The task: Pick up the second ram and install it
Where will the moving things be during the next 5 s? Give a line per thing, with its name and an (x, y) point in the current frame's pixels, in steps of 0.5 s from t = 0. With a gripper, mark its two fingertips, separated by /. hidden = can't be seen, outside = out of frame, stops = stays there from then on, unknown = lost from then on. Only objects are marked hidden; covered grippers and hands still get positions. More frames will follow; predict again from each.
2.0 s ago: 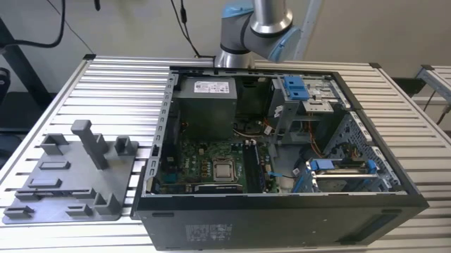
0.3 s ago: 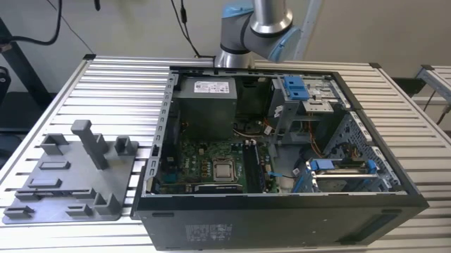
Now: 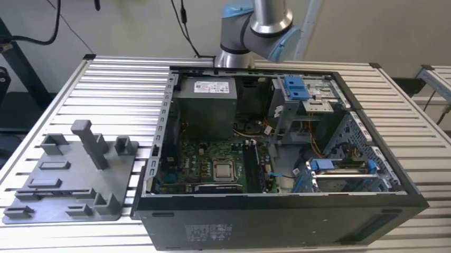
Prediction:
gripper: outside outside outside outside outside outside outside outside stops

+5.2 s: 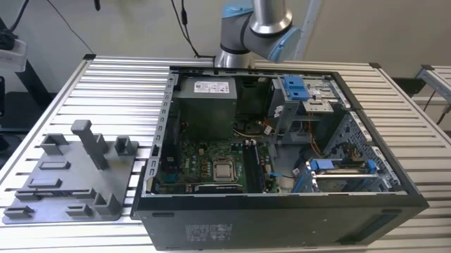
gripper: (2, 153)/(2, 153) (2, 153)/(2, 153) (4, 152)/(3, 152) (5, 150)/(5, 150) (5, 150)/(5, 151) (5, 151)/(4, 151) (5, 150)/(4, 152) (8, 145)/(1, 157) (10, 141)/outside (11, 140)/outside (15, 139)/(1, 161)

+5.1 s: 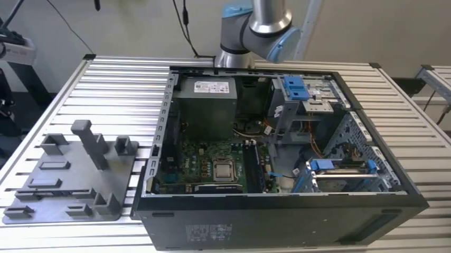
gripper: (15, 139)/(2, 161) (17, 140)/(3, 162) (17, 141)/(4, 162) (18, 142)/(5, 163) (19, 143)/(6, 164) (20, 144)/(8, 165) (21, 145)/(9, 167) (23, 147)/(11, 168) (25, 149)/(14, 170) (27, 151)/(16, 172) (29, 153)/(18, 174)

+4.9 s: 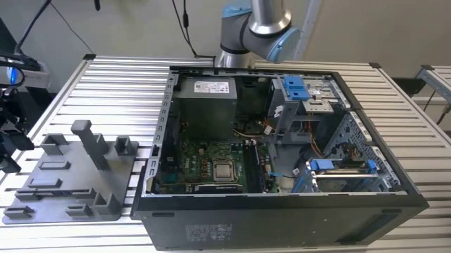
gripper: (28, 153)/(17, 174) (31, 155)/(20, 176) (33, 158)/(22, 179) (35, 160)/(24, 181) (38, 163)/(27, 184) (41, 166)/(30, 187) (43, 169)/(33, 189) (46, 171)/(36, 192) (48, 174)/(39, 194) (50, 176)/(42, 196) (53, 178)/(44, 198)

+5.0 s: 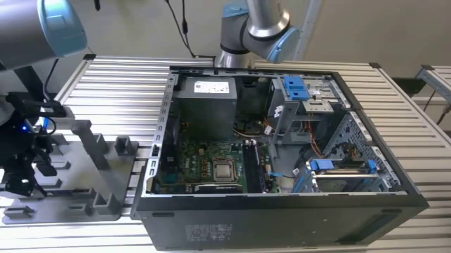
gripper: (53, 178)/(44, 198) (55, 180)/(47, 200) (57, 182)/(49, 201) (58, 183)/(50, 203) (59, 184)/(51, 204) (60, 185)/(52, 205) (61, 186)/(53, 206) (61, 186)/(53, 206) (60, 187)/(53, 207) stops

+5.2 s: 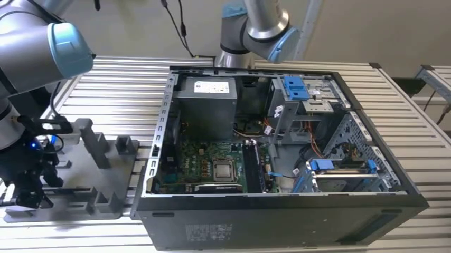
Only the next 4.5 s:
gripper: (59, 190)/(52, 209) (59, 192)/(53, 207) (58, 195)/(54, 205) (58, 194)/(54, 204) (59, 193)/(55, 203) (59, 192)/(55, 202) (59, 192)/(56, 201) (58, 194)/(56, 199) stops

